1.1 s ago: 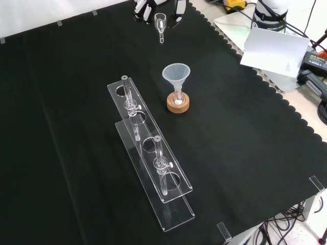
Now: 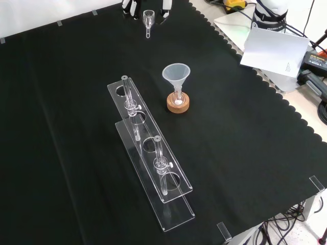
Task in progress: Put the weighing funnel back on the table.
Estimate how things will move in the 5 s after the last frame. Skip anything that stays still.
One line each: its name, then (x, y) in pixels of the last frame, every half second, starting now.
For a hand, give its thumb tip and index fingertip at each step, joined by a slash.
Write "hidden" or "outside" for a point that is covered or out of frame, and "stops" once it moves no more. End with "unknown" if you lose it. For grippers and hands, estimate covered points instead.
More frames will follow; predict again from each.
glass weighing funnel: (149, 22) (144, 15) (130, 10) (126, 38) (123, 52) (120, 65) (119, 74) (119, 82) (119, 87) (119, 90) (119, 92)
robot hand: (158, 22)/(137, 18) (153, 17)/(132, 12) (141, 11)/(120, 7) (137, 39)/(114, 37) (133, 52)/(112, 50) (129, 65)/(109, 64) (128, 73)/(109, 73) (128, 81)/(109, 81) (128, 84)/(108, 85) (128, 87)/(108, 88) (128, 90)/(108, 91)

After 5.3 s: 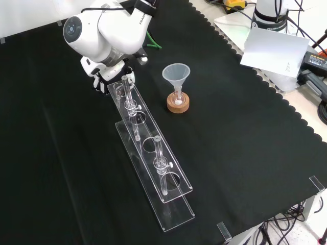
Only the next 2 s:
robot hand: (128, 92)/(108, 93) (128, 94)/(108, 96) (128, 96)/(109, 98) (129, 94)/(101, 97) (130, 92)/(93, 96)

